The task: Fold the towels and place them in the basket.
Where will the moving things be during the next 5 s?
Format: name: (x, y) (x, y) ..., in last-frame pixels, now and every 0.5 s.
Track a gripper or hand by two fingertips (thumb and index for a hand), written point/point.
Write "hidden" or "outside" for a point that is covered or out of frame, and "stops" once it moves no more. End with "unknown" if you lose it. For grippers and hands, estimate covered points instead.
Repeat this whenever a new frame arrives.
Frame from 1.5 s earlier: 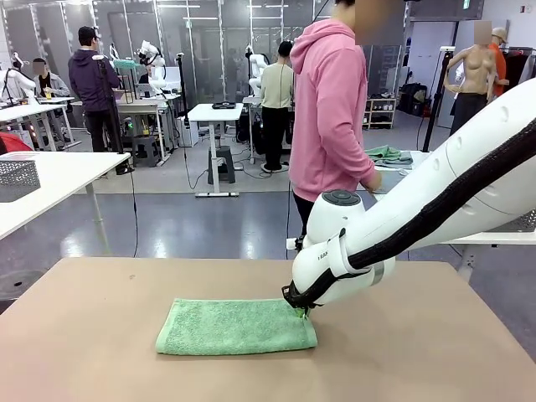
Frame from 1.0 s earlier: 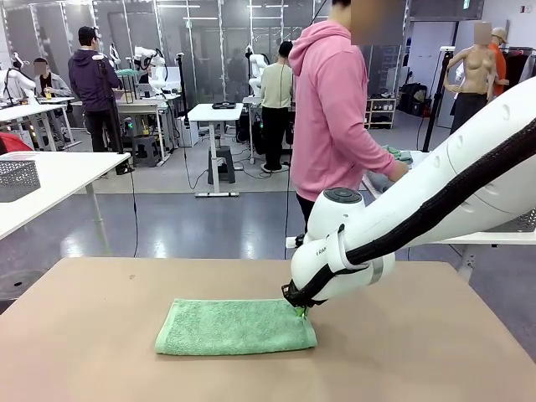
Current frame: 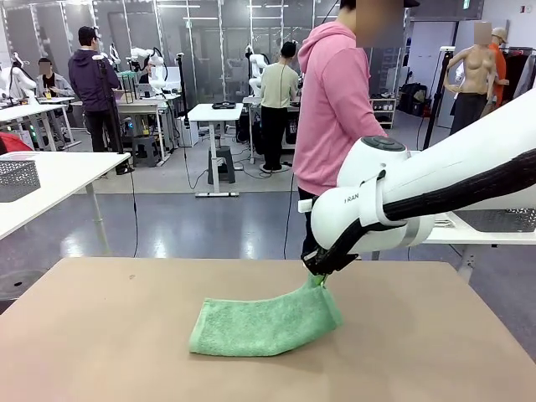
green towel: (267, 323) (256, 324) (245, 325) (238, 327) stops
robot's right gripper: (318, 282)/(317, 282) (286, 267)/(285, 268) (234, 281)/(233, 282) (217, 300)/(204, 300) (211, 297)/(192, 297) (223, 292)/(187, 291) (223, 292)/(187, 291) (223, 292)/(187, 291) (223, 292)/(187, 291) (234, 279)/(197, 271) (286, 290)/(256, 272)

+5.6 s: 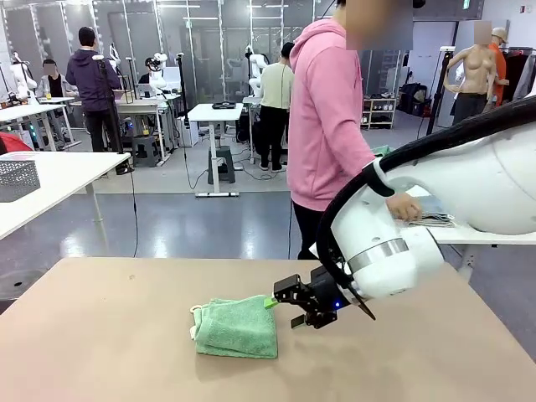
green towel: (236, 327) (236, 327) (236, 327) (235, 327) (231, 327) (230, 327) (244, 324) (278, 317) (363, 316) (437, 326) (449, 328)
light blue towel: hidden hidden hidden hidden hidden (396, 138) (390, 128) (376, 132) (363, 166) (342, 178) (327, 185)
hand on the left: (416, 206)/(420, 217) outside outside outside outside outside (363, 221)/(358, 232) outside (362, 152)/(357, 164) (348, 152)/(343, 162) (337, 152)/(332, 162)
hand on the right: outside outside outside (379, 152)/(386, 151) (388, 143)/(395, 140) (394, 121)/(401, 116) (391, 103)/(398, 98) (381, 102)/(389, 100) (359, 141)/(366, 143) (351, 152)/(353, 161) (337, 152)/(338, 163)
robot's right gripper: (290, 327)/(265, 306) (281, 329)/(257, 308) (271, 329)/(252, 311) (261, 329)/(250, 319) (254, 326)/(252, 325) (254, 325)/(252, 324) (257, 318)/(255, 317) (293, 295)/(291, 294) (369, 293)/(367, 292) (452, 307)/(450, 306) (485, 312)/(456, 307)

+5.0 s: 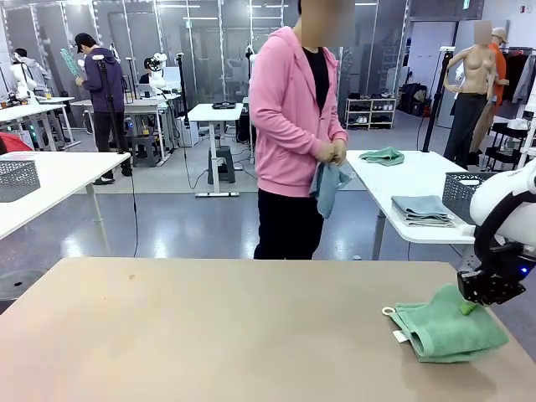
light blue towel: (327, 185) (283, 195) (250, 205) (248, 212) (264, 221) (266, 232) (268, 247) (250, 207) (233, 287) (231, 330) (235, 334)
hand on the left: (337, 152)/(332, 162) (292, 160)/(287, 169) (253, 167)/(249, 176) (258, 176)/(254, 184) (253, 200)/(249, 209) (234, 209)/(230, 219) (233, 211)/(231, 221) (193, 162)/(190, 175) (173, 206)/(167, 223) (178, 261)/(171, 275) (192, 278)/(184, 289)
hand on the right: (337, 152)/(338, 163) (295, 160)/(296, 172) (259, 166)/(262, 174) (262, 173)/(266, 180) (268, 178)/(272, 185) (286, 194)/(291, 202) (307, 219)/(308, 225) (308, 168)/(307, 179) (311, 217)/(312, 232) (306, 265)/(310, 279) (304, 274)/(312, 287)
robot's right gripper: (485, 312)/(456, 307) (490, 314)/(456, 309) (490, 313)/(453, 308) (491, 314)/(453, 309) (495, 315)/(457, 310) outside/(501, 237) (502, 164)/(465, 174) (512, 147)/(475, 160) stops

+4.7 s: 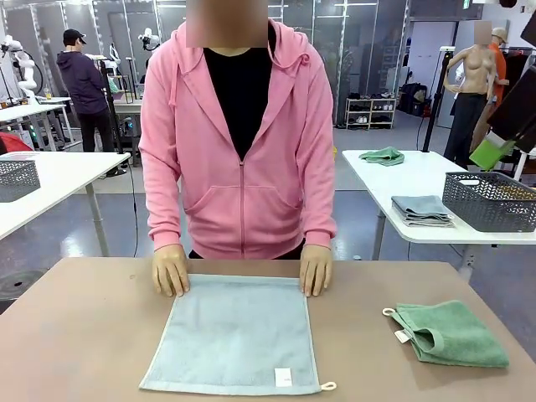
hand on the left: (188, 286)/(180, 296) (194, 272)/(186, 285) (259, 254)/(256, 266) (301, 236)/(299, 248) (323, 222)/(320, 235) outside outside outside outside (386, 175)/(386, 184) (383, 173)/(379, 183)
hand on the right: (302, 284)/(307, 296) (306, 267)/(316, 281) (318, 232)/(331, 241) (325, 209)/(335, 216) (334, 188)/(340, 196) outside outside outside outside outside (370, 139)/(376, 137)
robot's left gripper: outside outside outside outside (61, 233)/(92, 193) (112, 294)/(140, 253) (113, 313)/(139, 272) (114, 318)/(140, 277) (124, 360)/(146, 315) (149, 373)/(164, 332) (156, 384)/(172, 343)
robot's right gripper: (515, 150)/(478, 162) (515, 150)/(478, 162) (515, 150)/(478, 162) (506, 150)/(472, 167) (399, 194)/(391, 237) (359, 284)/(353, 327) (356, 293)/(356, 337) (354, 300)/(356, 344) (331, 331)/(337, 375) (315, 358)/(322, 400) (312, 362)/outside

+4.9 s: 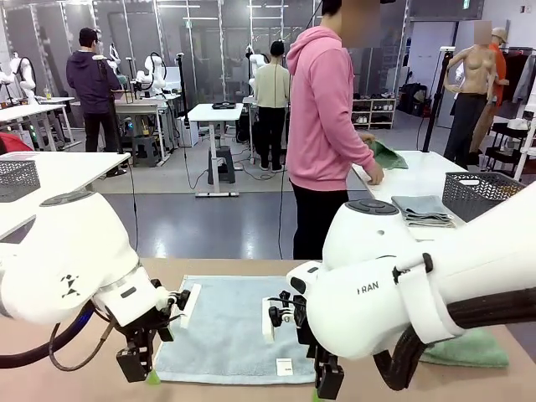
green towel: (384, 156) (383, 155) (382, 154) (379, 162) (377, 174) (413, 151) (426, 161) (412, 179) hidden hidden hidden
hand on the left: (382, 174)/(378, 184) (387, 167)/(384, 178) (392, 160)/(390, 172) (392, 154)/(389, 168) (384, 166)/(378, 178) (442, 117)/(446, 126) (428, 142)/(429, 153) (399, 176)/(398, 187) outside outside outside
hand on the right: (368, 141)/(375, 138) (374, 133)/(381, 131) (380, 126)/(387, 124) (377, 134)/(384, 134) outside (413, 109)/(420, 106) (395, 129)/(402, 127) outside outside outside outside
robot's left gripper: (156, 383)/(171, 341) (156, 395)/(170, 354) outside/(169, 363) (157, 400)/(171, 361) (166, 389)/(170, 378) (169, 380)/(169, 379) (168, 382)/(170, 377) (166, 374)/(168, 368) (155, 378)/(158, 372) (156, 330)/(159, 325) (172, 298)/(174, 294)
robot's right gripper: (312, 363)/outside (312, 360)/(315, 399) (306, 365)/outside (307, 368)/outside (306, 383)/(306, 393) (304, 380)/(304, 383) (304, 380)/(304, 381) (302, 381)/(302, 382) (308, 369)/(308, 371) (305, 340)/(306, 341) (302, 312)/(302, 313)

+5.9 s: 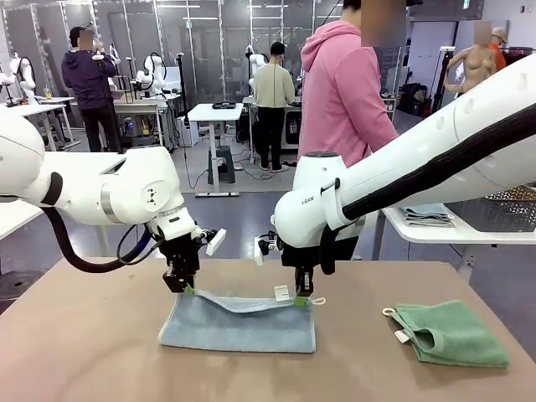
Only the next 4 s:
green towel: hidden hidden hidden (380, 150) hidden hidden hidden hidden (397, 174)
robot's left gripper: (190, 294)/(192, 291) (190, 292)/(192, 289) (189, 298)/(199, 281) (186, 296)/(198, 277) (184, 297)/(197, 275) (185, 296)/(198, 274) (193, 256)/(198, 236) (100, 222)/(94, 195) outside
robot's right gripper: (300, 303)/(300, 304) (299, 297)/(299, 298) (299, 280)/(298, 300) (301, 273)/(301, 296) (301, 271)/(300, 297) (301, 270)/(300, 296) (320, 243)/(300, 268) (331, 268)/(299, 282) (330, 280)/(297, 289)

